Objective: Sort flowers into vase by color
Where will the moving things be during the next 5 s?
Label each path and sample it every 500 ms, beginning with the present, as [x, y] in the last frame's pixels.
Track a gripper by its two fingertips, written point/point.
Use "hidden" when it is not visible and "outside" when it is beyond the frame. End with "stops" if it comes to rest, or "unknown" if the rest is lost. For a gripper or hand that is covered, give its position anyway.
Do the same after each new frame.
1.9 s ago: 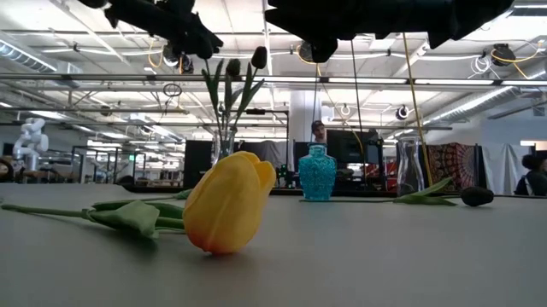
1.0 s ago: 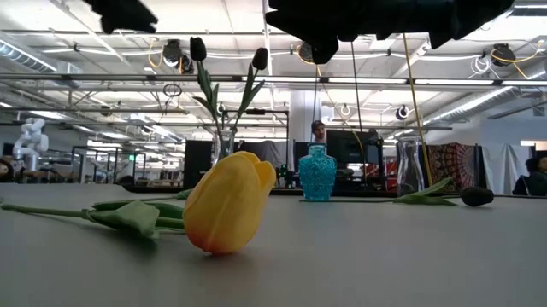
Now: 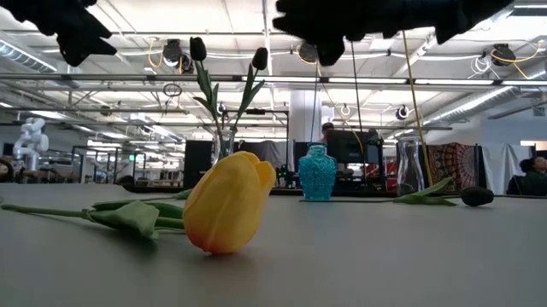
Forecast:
robot's left gripper: [115, 53]/[109, 37] [136, 51]/[128, 33] [143, 41]/[132, 22] outside [166, 4]/outside [181, 9]/outside [193, 35]/[182, 13] stops
robot's right gripper: [276, 7]/[273, 22] outside/[326, 7] [369, 62]/[366, 69] [397, 104]/[395, 103] [411, 108]/[409, 106] [411, 119]/[409, 119] [410, 145]/[408, 145] [413, 171]/[411, 169] [419, 188]/[415, 185] [414, 195]/[411, 191] [417, 196]/[413, 193]

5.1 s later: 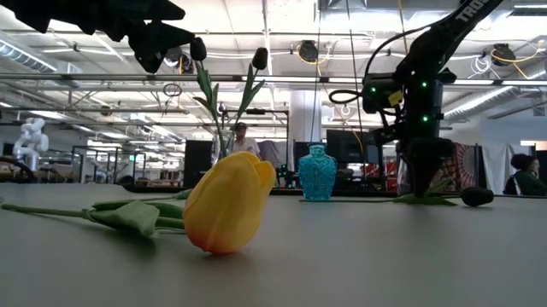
dark purple tulip: [425, 197] [425, 197] [425, 197] [427, 197] [430, 198] [433, 190] [421, 159] [403, 96] [412, 26] [440, 3] [390, 56]
robot's left gripper: [193, 37]/[182, 16] [193, 37]/[182, 16] [193, 36]/[182, 14] [193, 36]/[182, 14] [192, 36]/[182, 15] [192, 36]/[182, 15] [192, 39]/[181, 17] [191, 40]/[180, 19] [191, 40]/[180, 19] [192, 39]/[181, 18] [197, 27]/[187, 5]
robot's right gripper: [416, 196]/[413, 192] [409, 195]/[406, 192] [414, 209]/[410, 205] [419, 208]/[416, 205] [427, 207]/[427, 207] [430, 203]/[430, 203] [415, 168]/[415, 168] [399, 111]/[399, 111] [411, 36]/[411, 36] [438, 3]/[438, 3] [386, 69]/[386, 69]

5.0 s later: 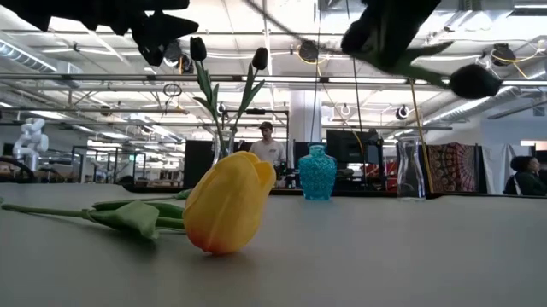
dark purple tulip: [390, 56] [346, 101] [342, 102] [333, 100] [330, 99] [331, 99] [332, 99] [319, 96] [303, 93] [291, 90] hidden
robot's left gripper: [197, 27]/[187, 5] [226, 51]/[226, 35] [251, 79]/[256, 68] [257, 90]/[262, 81] [258, 90]/[262, 82] [259, 88]/[261, 85] [258, 88]/[259, 88] [252, 95]/[252, 95] [246, 101]/[246, 101] [225, 62]/[225, 62] outside
robot's right gripper: [386, 69]/[386, 69] [352, 108]/[352, 108] [347, 110]/[347, 110] [335, 107]/[335, 107] [334, 106]/[334, 106] [335, 106]/[335, 106] [335, 106]/[335, 106] [335, 105]/[333, 107] [324, 86]/[321, 89] [321, 1]/[317, 9] outside

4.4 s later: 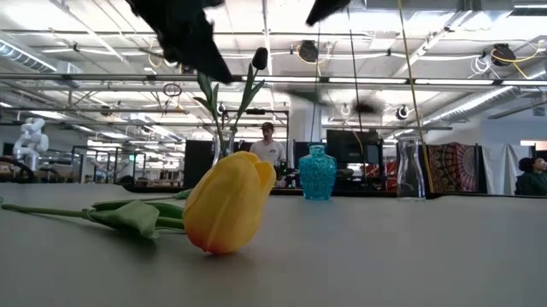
dark purple tulip: [291, 90] hidden hidden hidden hidden [82, 4] [100, 5] [113, 6] [125, 8] [136, 9] [142, 9]
robot's left gripper: [228, 80]/[229, 80] outside outside outside outside outside outside outside outside outside outside
robot's right gripper: [315, 21]/[311, 28] outside outside outside outside outside outside outside outside outside outside

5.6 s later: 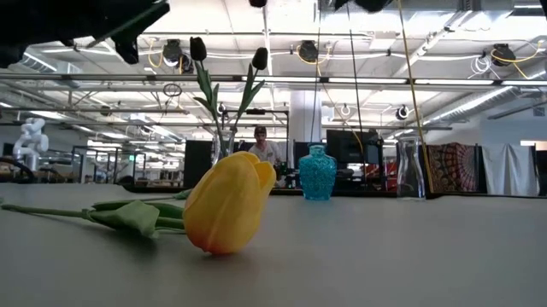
dark purple tulip: [154, 8] [252, 13] [241, 14] [232, 15] [232, 15] [232, 15] [230, 12] [228, 9] [228, 9] [227, 9] [203, 7]
robot's left gripper: [169, 4]/outside [171, 16]/[164, 3] [194, 31]/[189, 19] [221, 17]/[217, 4] [238, 10]/outside outside outside outside outside outside outside

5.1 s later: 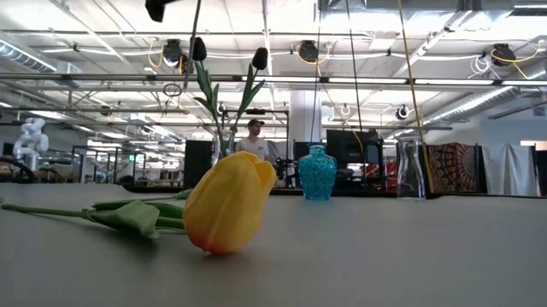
dark purple tulip: [198, 7] [182, 7] [167, 7] [154, 7] [168, 7] [193, 9] [212, 17] [222, 32] [222, 39] stops
robot's left gripper: outside outside outside outside outside [199, 13]/[199, 13] [216, 26]/[217, 26] [226, 42]/[227, 42] [226, 47]/[226, 47] stops
robot's right gripper: outside outside [331, 2]/[323, 18] [332, 9]/[323, 25] [333, 20]/[324, 36] stops

